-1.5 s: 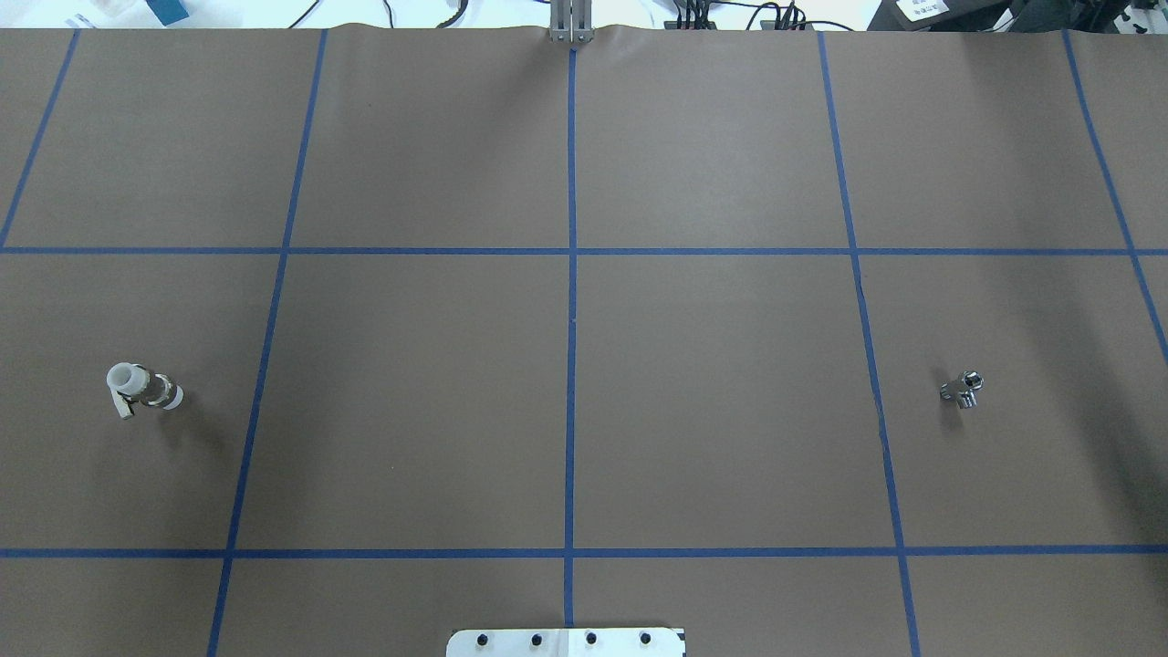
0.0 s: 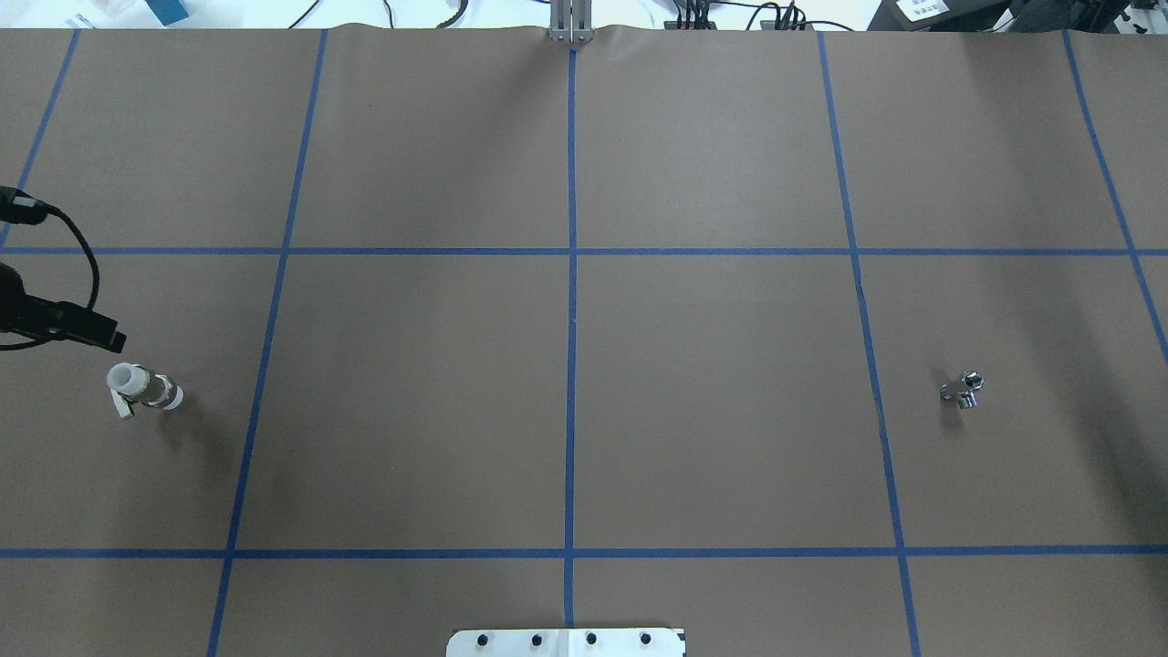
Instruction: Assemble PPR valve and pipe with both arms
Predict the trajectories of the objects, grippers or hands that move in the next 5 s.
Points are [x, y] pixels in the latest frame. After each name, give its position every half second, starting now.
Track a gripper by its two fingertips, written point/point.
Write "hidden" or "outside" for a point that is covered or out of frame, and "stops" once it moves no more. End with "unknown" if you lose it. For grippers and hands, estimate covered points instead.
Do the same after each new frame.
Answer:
white PPR valve with metal handle: [144, 389] [144, 389] [144, 389] [144, 389] [146, 390] [152, 389] [187, 370] [265, 334] [377, 300] [494, 291] [569, 305]
robot's left gripper: [50, 332]/[120, 344] [86, 363]/[156, 375] [100, 366]/[168, 378] [112, 379]/[175, 391] [120, 386]/[178, 398] [132, 393]/[165, 399] [152, 381]/[185, 388] [235, 333]/[270, 338] [362, 307]/[398, 307] [488, 293]/[523, 291] [553, 330]/[587, 329]

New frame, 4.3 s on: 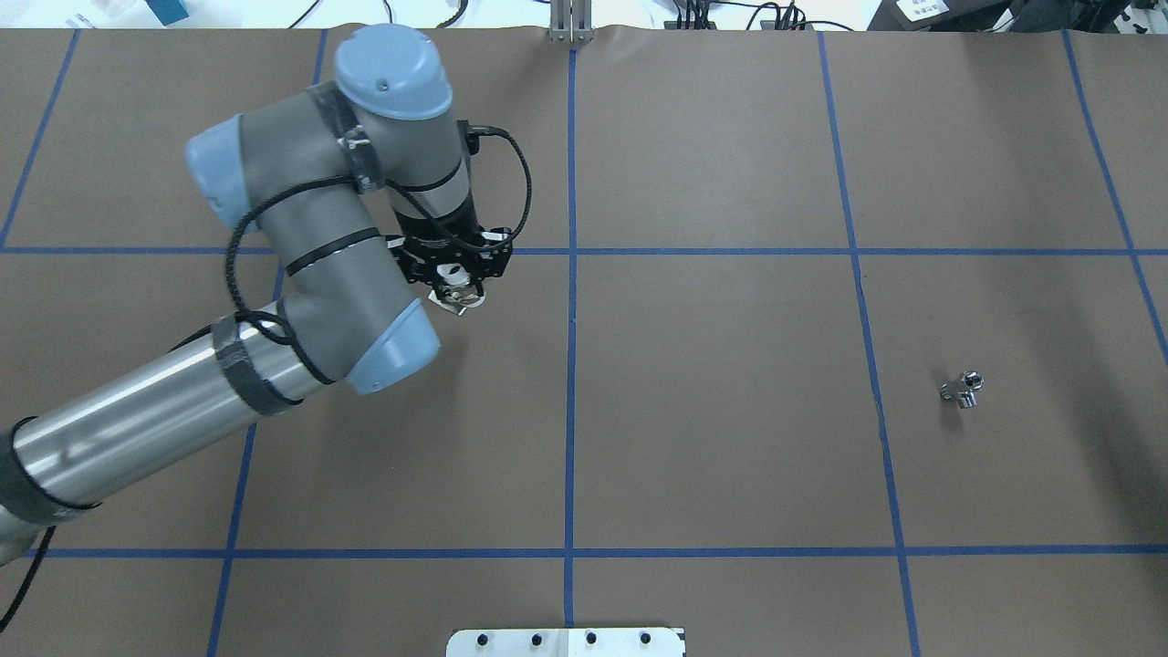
white PPR valve with metal handle: [456, 287] [559, 298] [571, 316] [574, 335] stops
robot's left gripper: [444, 294]/[480, 292] [540, 312]/[575, 311] [555, 341]/[589, 341] [553, 341]/[591, 341] [547, 335]/[602, 335] [499, 296]/[574, 293] [296, 266]/[373, 277] [32, 219]/[97, 248] outside outside outside
robot's right gripper: outside outside outside outside outside outside [1110, 250]/outside [1006, 301]/[1067, 298] [949, 363]/[1014, 359] [944, 394]/[1011, 388] [950, 396]/[986, 392]

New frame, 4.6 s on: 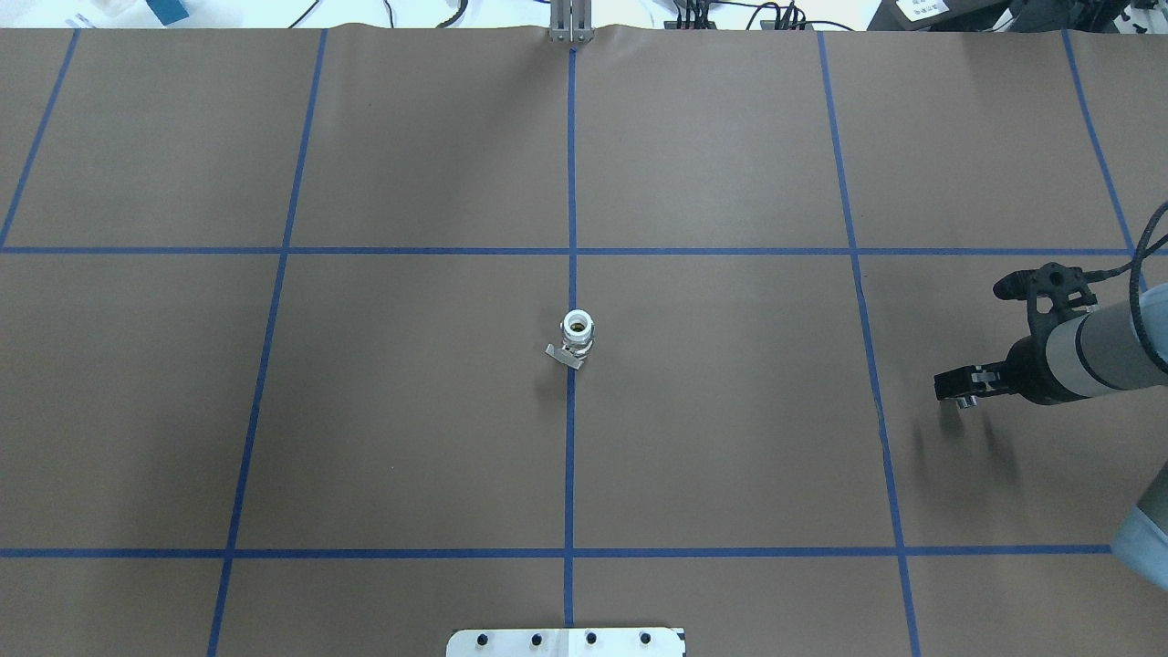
small chrome pipe fitting: [964, 389] [964, 389] [964, 389] [964, 389] [956, 383] [924, 358] [891, 333] [821, 300] [693, 285] [627, 292] [604, 305]
robot's right gripper: [945, 395]/[1011, 389] [949, 396]/[985, 392] [949, 396]/[986, 392] [952, 392]/[987, 389] [955, 390]/[986, 387] [956, 375]/[977, 374] [904, 342]/[925, 341] [813, 292]/[836, 293] [683, 273]/[709, 277] [568, 279]/[593, 285] [572, 293]/[596, 299]

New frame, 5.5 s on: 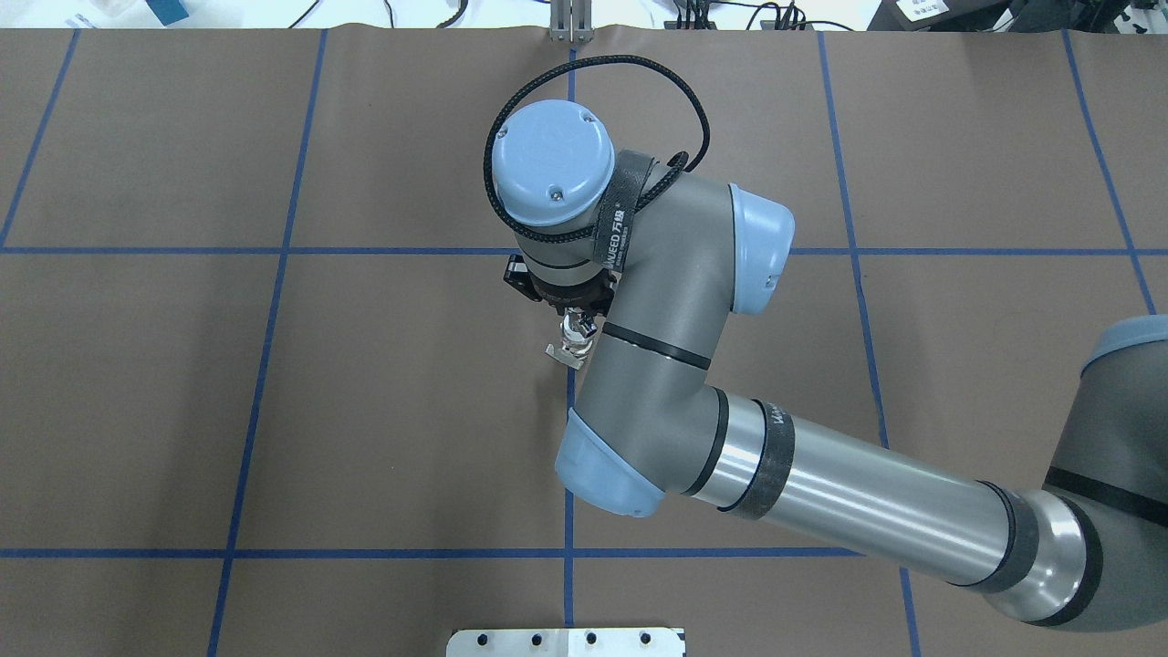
robot's right gripper: [568, 312]/[592, 317] [569, 317]/[593, 323] [569, 317]/[593, 322] [571, 313]/[594, 318] [569, 315]/[593, 320] [569, 318]/[592, 323] [568, 317]/[592, 321] [569, 313]/[593, 318] [571, 312]/[595, 317] [573, 313]/[597, 317] [554, 306]/[620, 316]

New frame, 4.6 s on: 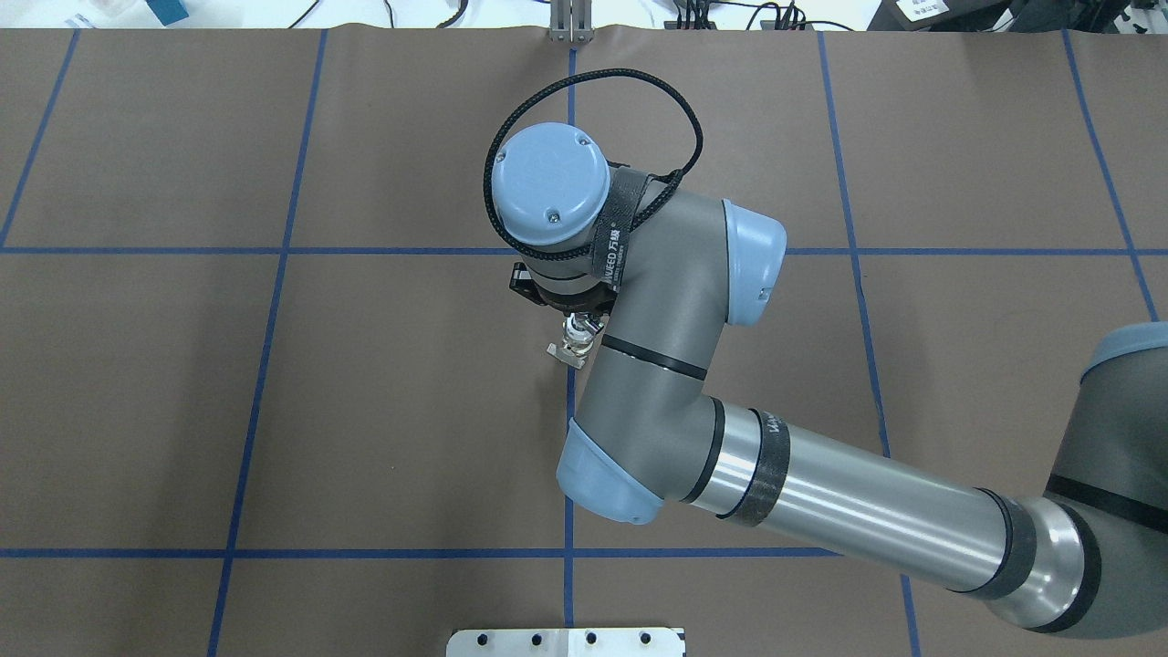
robot's right gripper: [573, 313]/[598, 317] [551, 305]/[622, 315] [550, 286]/[626, 297] [602, 193]/[682, 202] [757, 128]/[838, 128] [947, 137]/[1023, 124] [1119, 183]/outside outside outside outside outside

